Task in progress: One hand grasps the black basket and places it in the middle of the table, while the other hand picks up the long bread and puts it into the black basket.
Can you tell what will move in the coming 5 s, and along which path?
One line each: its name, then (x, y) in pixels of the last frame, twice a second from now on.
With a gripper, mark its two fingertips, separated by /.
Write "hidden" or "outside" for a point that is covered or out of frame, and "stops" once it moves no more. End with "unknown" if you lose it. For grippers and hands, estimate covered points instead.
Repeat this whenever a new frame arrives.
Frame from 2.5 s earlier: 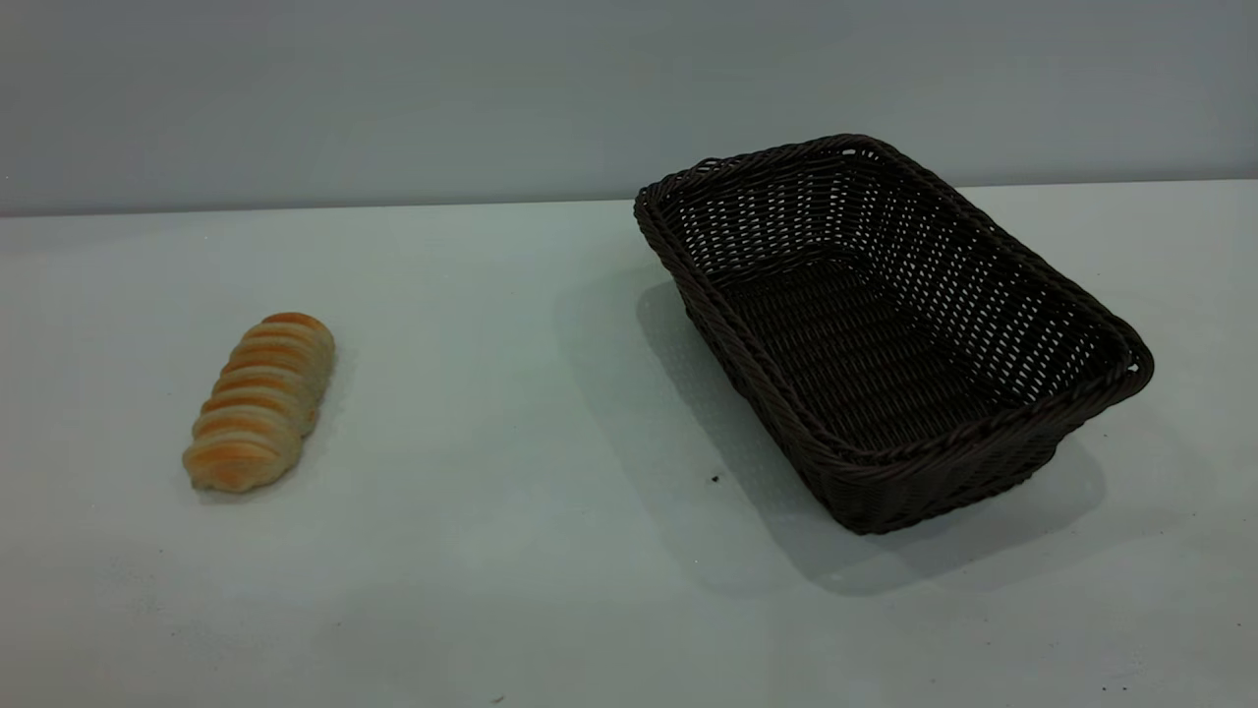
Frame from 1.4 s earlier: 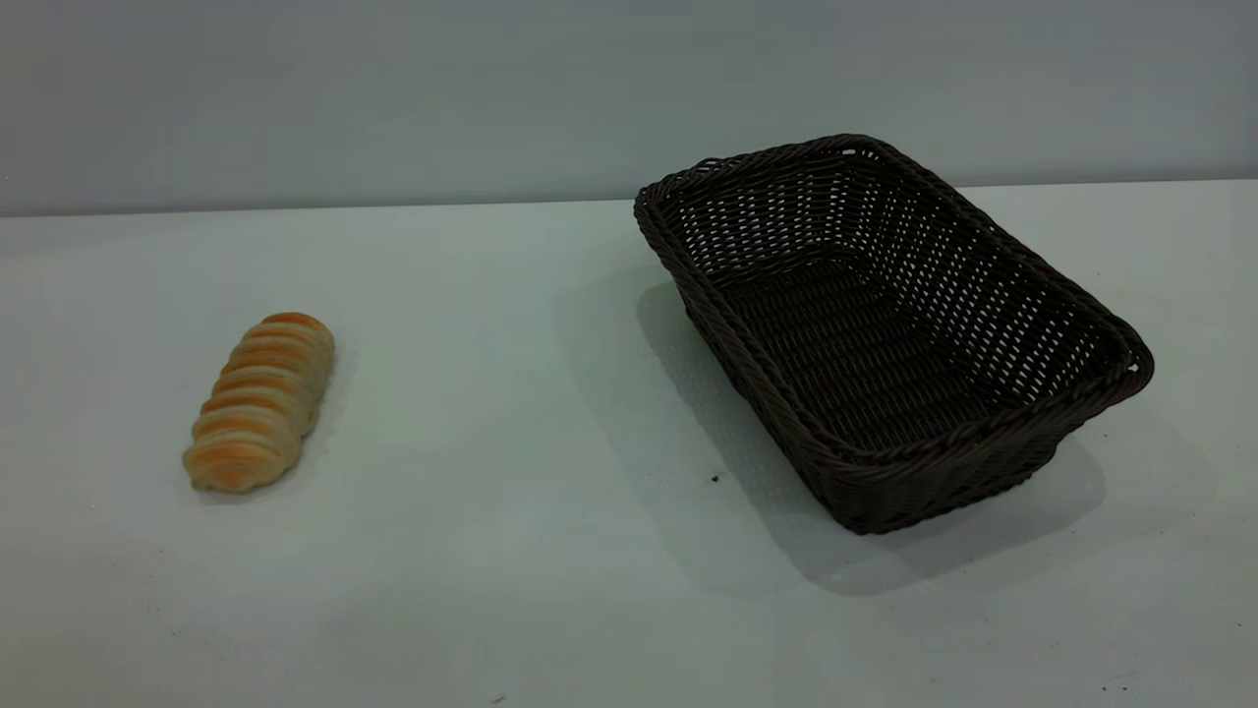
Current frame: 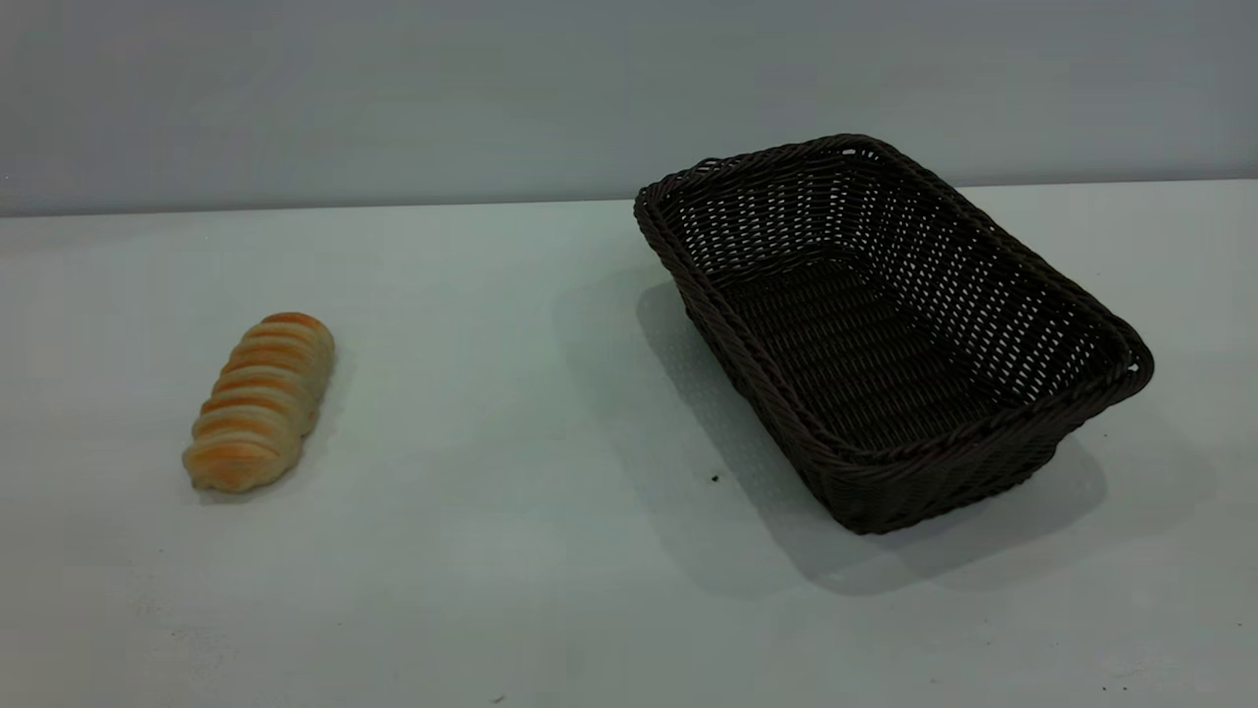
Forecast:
black wicker basket: (889, 334) (889, 334) (889, 334) (889, 334) (889, 334) (888, 334) (887, 334) (859, 323) (748, 261) (638, 371) (568, 415)
robot's right gripper: outside outside (1219, 221)/outside (1102, 346)/(1196, 411) (1032, 387)/(1117, 452) (998, 373)/(1072, 442) (971, 404)/(1036, 468) (985, 422)/(1016, 453) (931, 315)/(965, 338) (835, 379)/(871, 387) (774, 409)/(806, 412)

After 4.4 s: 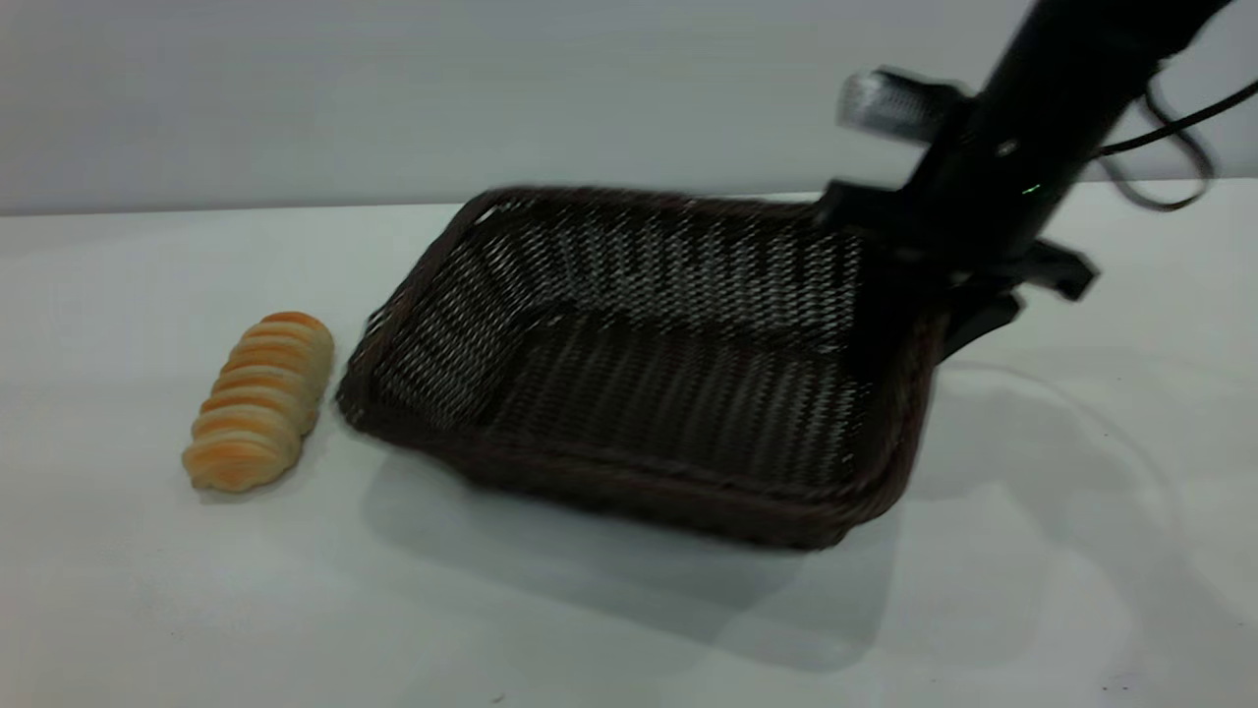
black wicker basket: (647, 366) (576, 410) (580, 429) stops
long ridged bread: (261, 401) (261, 401) (261, 401) (261, 401) (261, 401) (261, 401) (261, 401) (261, 401) (261, 401) (261, 403) (234, 322)
robot's left gripper: outside outside outside outside outside outside outside (73, 311)/(142, 330) (173, 389)/(229, 413) (205, 423)/(259, 447) (226, 437)/(235, 440)
robot's right gripper: (855, 366)/(892, 375) (769, 409)/(802, 413) (797, 409)/(829, 408) (774, 313)/(843, 311) (851, 127)/(925, 111) outside outside outside stops

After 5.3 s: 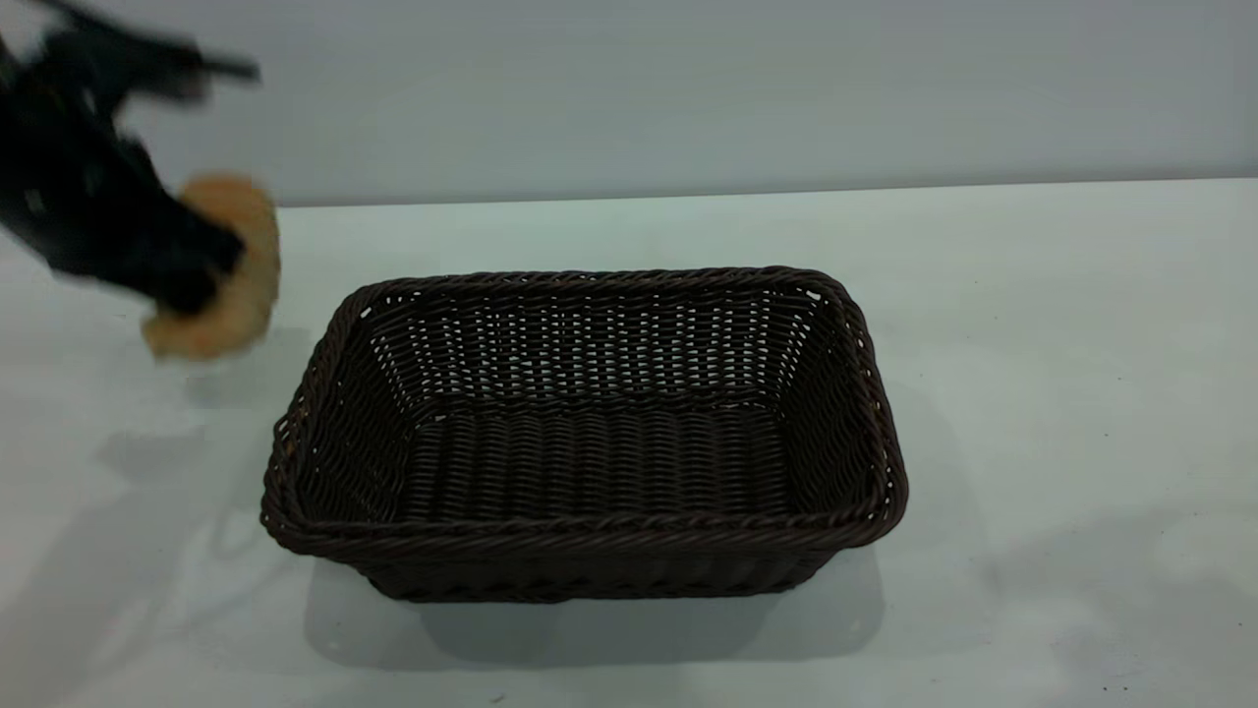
long ridged bread: (216, 267) (347, 264) (442, 455) stops
robot's left gripper: (194, 301)/(203, 304) (323, 279)/(330, 283) (373, 317)/(419, 347) (110, 70)/(202, 113) outside outside outside outside outside outside outside

